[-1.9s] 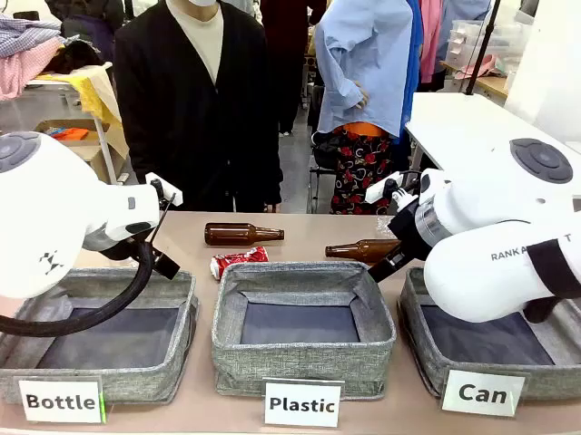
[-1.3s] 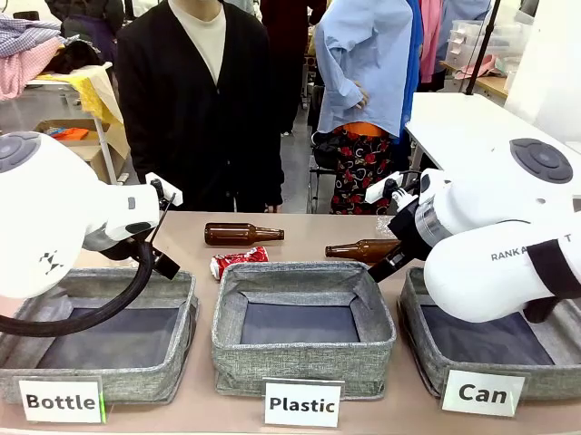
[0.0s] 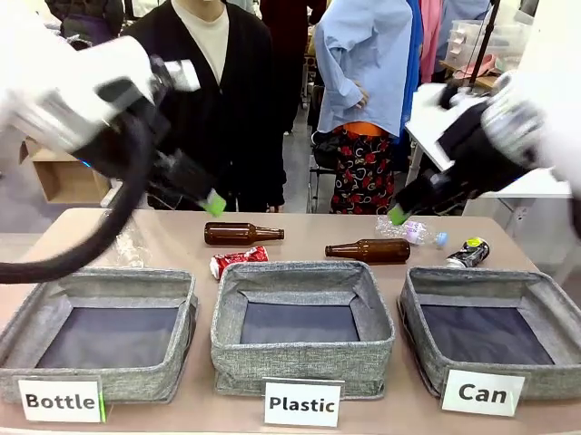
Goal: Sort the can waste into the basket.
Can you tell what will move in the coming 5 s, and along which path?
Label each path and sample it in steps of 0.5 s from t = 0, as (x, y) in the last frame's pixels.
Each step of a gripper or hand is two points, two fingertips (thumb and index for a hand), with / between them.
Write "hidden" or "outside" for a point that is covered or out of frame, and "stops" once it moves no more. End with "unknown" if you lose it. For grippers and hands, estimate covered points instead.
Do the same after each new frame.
small plastic bottle with blue cap: (410, 232) (410, 232) (410, 232) (410, 232) (410, 232) (410, 232) (410, 231) (410, 230) (384, 229) (340, 230) (296, 230)
hand on the right: (269, 210)/(276, 215) (269, 210)/(276, 214) (270, 209)/(276, 214) (270, 210)/(276, 214) (278, 212)/(285, 215) (326, 198)/(333, 198) (353, 205)/(370, 202) (372, 219)/(401, 214) (360, 219)/(387, 216) (327, 211)/(342, 213) (294, 203)/(298, 209)
robot's left gripper: (217, 209)/(179, 202) (36, 149)/(35, 183) outside outside outside (30, 128)/(11, 159) (167, 192)/(145, 185) (187, 206)/(168, 193) (207, 215)/(190, 199) (222, 222)/(213, 209) (85, 182)/(83, 172)
robot's right gripper: (436, 212)/(395, 217) (573, 176)/(566, 128) outside stops

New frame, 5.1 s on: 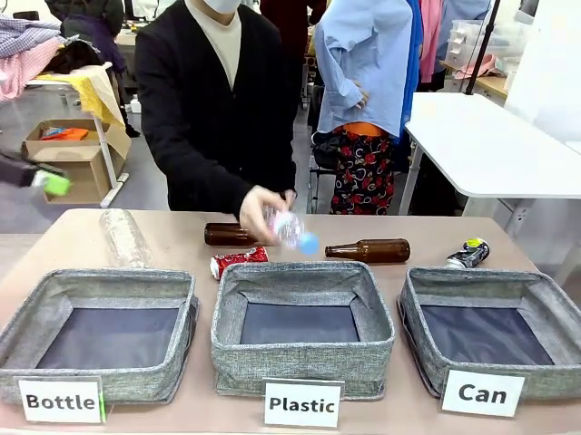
small plastic bottle with blue cap: (287, 230) (277, 306) (293, 315) (307, 315) (296, 317) stops
large clear plastic bottle: (126, 240) (126, 240) (126, 240) (126, 240) (126, 240) (126, 240) (126, 240) (163, 231) (199, 222) (235, 213) (268, 236)
hand on the left: (286, 208)/(273, 241) (274, 243)/(255, 269) (263, 180)/(261, 191) outside outside outside outside outside outside outside (263, 216)/(246, 237)
hand on the right: (287, 201)/(290, 208) (273, 208)/(278, 212) (269, 210)/(274, 213) (263, 210)/(268, 214) (265, 210)/(271, 214) (261, 210)/(267, 214) (265, 209)/(271, 213) outside outside outside outside
robot's left gripper: (61, 191)/(60, 180) (40, 203)/(42, 191) (108, 201)/(111, 187) (177, 231)/(173, 211) (209, 236)/(199, 215) (210, 240)/(204, 217) (222, 251)/(218, 228) (232, 255)/(223, 230) (255, 222)/(249, 193) (235, 232)/(257, 191) (235, 232)/(257, 191)

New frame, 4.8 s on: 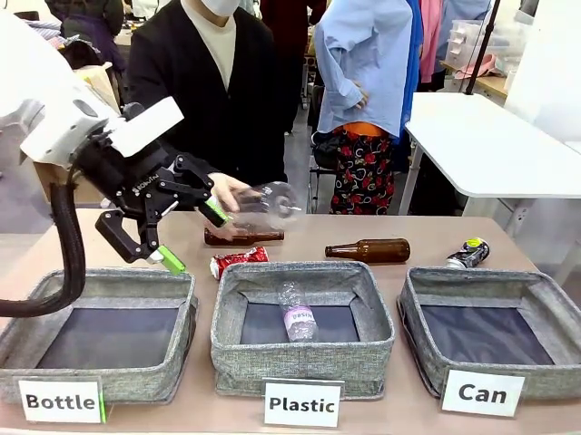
small plastic bottle with blue cap: (298, 316) (298, 316) (332, 312) (354, 310) stops
large clear plastic bottle: (257, 208) (283, 279) (292, 314) stops
hand on the left: (251, 190)/(237, 210) (281, 254)/(260, 277) (285, 268)/(274, 294) (253, 213)/(247, 231) outside outside outside outside outside outside outside
hand on the right: outside (271, 208)/(276, 212) (271, 209)/(276, 213) (271, 211)/(277, 215) (266, 212)/(273, 216) (261, 212)/(267, 216) (262, 212)/(268, 216) (265, 212)/(272, 215) (271, 211)/(278, 215) (284, 212)/(291, 215) (327, 206)/(336, 207)
robot's left gripper: (235, 232)/(257, 191) (235, 232)/(257, 191) (187, 232)/(223, 193) (151, 215)/(190, 181) (109, 237)/(147, 214) (77, 235)/(107, 224) (113, 230)/(132, 220) (198, 213)/(198, 199) (221, 218)/(219, 191) (226, 220)/(226, 194) (241, 236)/(243, 207)

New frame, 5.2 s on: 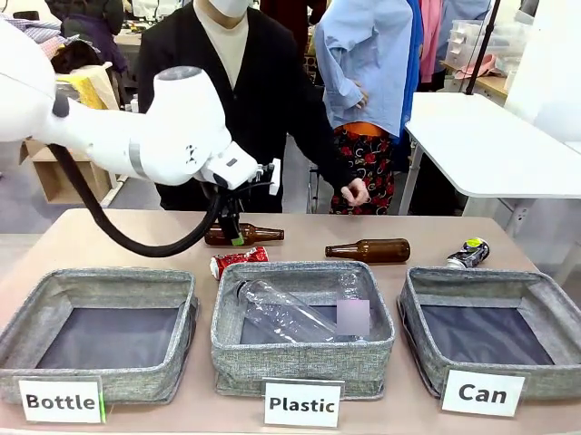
brown glass bottle: (370, 251) (370, 251) (371, 243) (369, 215) (344, 177) (300, 163) (266, 165) (231, 173) (187, 209) (134, 277) (128, 322)
crushed red can: (239, 263) (239, 263) (239, 263) (238, 262) (238, 261) (222, 243) (182, 200) (136, 198) (33, 139) hidden hidden
hand on the left: outside outside outside outside outside outside (256, 158)/(264, 184) (221, 163)/(223, 189) (188, 197)/(173, 223) (144, 252)/(113, 280) (124, 289)/(98, 313)
hand on the right: (351, 202)/(362, 201) (354, 233)/(371, 244) (356, 234)/(373, 250) (363, 206)/(376, 223) (346, 168)/(351, 189) (295, 150)/(306, 172) (261, 154)/(277, 174) (261, 173)/(247, 198) (268, 208)/(273, 212) stops
robot's left gripper: (239, 243)/(241, 214) (228, 255)/(227, 227) (229, 274)/(225, 248) (231, 277)/(227, 259) (222, 275)/(220, 265) (222, 271)/(220, 262) (159, 216)/(159, 208) (112, 221)/(117, 202) outside/(5, 157) outside outside

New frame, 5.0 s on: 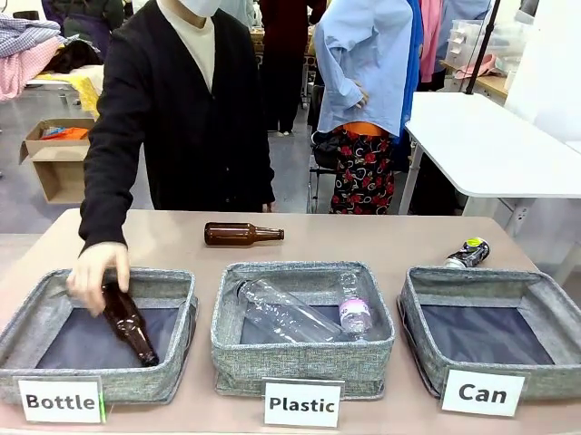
brown glass bottle: (128, 322) (142, 314) stops
brown glass bottle: (241, 234) (241, 234) (241, 234) (241, 234) (241, 234) (241, 234) (241, 234) (231, 220) (136, 239) (116, 281) (95, 322)
crushed red can: hidden (51, 103) (272, 131) (423, 205) (482, 267) (481, 267) (456, 323) (457, 325) stops
hand on the left: (124, 289)/(98, 313) (229, 157)/(232, 166) (227, 160)/(231, 167) (226, 157)/(232, 165) (234, 161)/(237, 168) (241, 172)/(243, 180) (231, 217)/(226, 230) (216, 216)/(220, 227) (124, 217)/(109, 244) (121, 222)/(111, 249) (119, 227)/(112, 254)
robot's left gripper: outside (26, 156)/(35, 140) (254, 161)/(246, 151) (404, 233)/(393, 218) (454, 287)/(443, 269) (459, 271)/(446, 252) (464, 270)/(445, 243) (462, 264)/(440, 239) (439, 231)/(406, 219) (331, 211)/(305, 208) (301, 216)/(278, 215)

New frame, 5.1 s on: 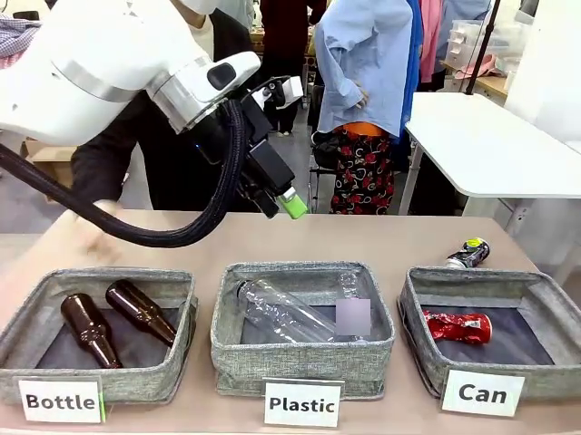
hand on the left: (118, 228)/(113, 255) outside (222, 154)/(230, 162) (230, 154)/(236, 162) (238, 153)/(243, 161) (246, 152)/(251, 160) stops
robot's left gripper: (301, 216)/(278, 215) (262, 182)/(244, 190) (134, 168)/(133, 196) (60, 178)/(63, 216) (84, 183)/(87, 220) stops
robot's right gripper: outside outside (466, 210)/(475, 164) (460, 184)/(484, 138) (453, 191)/(476, 144) (454, 200)/(467, 159) (511, 203)/(485, 194) (542, 203)/(506, 201) (540, 212)/(500, 205) (508, 216)/(471, 197) (509, 217)/(476, 193)

